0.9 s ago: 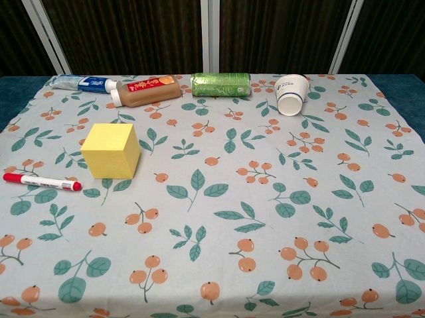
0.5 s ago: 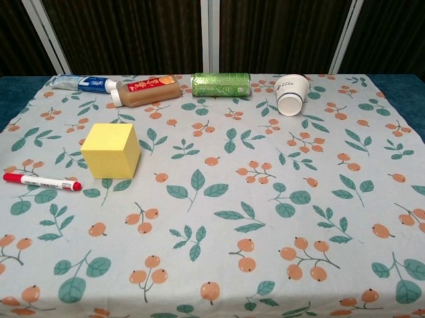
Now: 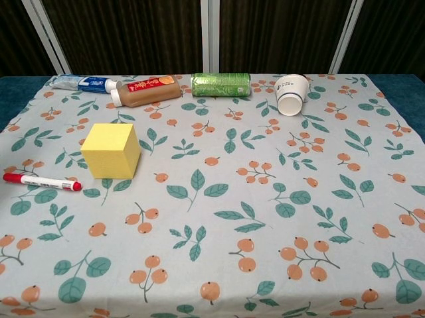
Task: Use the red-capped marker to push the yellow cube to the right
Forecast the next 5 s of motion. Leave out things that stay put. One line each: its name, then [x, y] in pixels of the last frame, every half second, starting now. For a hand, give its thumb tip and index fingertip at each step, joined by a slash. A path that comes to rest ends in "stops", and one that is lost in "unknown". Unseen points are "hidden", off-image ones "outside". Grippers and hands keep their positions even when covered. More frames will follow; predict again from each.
red-capped white marker: [42, 182] [42, 182] [42, 182] [42, 182] [42, 182] [42, 182] [42, 181] [35, 172] [33, 152] [54, 145] [88, 144]
yellow cube: [111, 150] [111, 150] [111, 150] [111, 150] [111, 150] [111, 150] [111, 150] [111, 150] [111, 150] [115, 151] [138, 150]
five-fingered robot hand: outside [19, 184]/[42, 151] [26, 189]/[42, 161] [30, 187]/[42, 167] [35, 187]/[46, 170] [40, 189]/[48, 176] [41, 188]/[47, 178] [35, 178]/[39, 168] [33, 159]/[38, 148] [52, 152]/[58, 141] [84, 151]/[90, 140]

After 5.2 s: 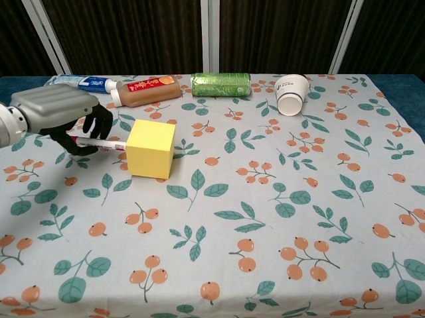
red-capped white marker: [102, 143] [135, 142] [149, 143] [148, 146] [183, 144] [207, 138] [203, 131] [156, 136] [124, 149] stops
yellow cube: [151, 149] [187, 150] [205, 151] [209, 151] [240, 148] [263, 142] [272, 139] stops
five-fingered robot hand: [96, 149]/[102, 138] [132, 148]/[138, 138] [148, 149]/[154, 139] [148, 152]/[154, 142] [182, 151]/[188, 140] [207, 144]/[213, 134] [203, 137]/[208, 127] [156, 142]/[163, 131] [104, 143]/[116, 129] [77, 127]/[94, 106] outside

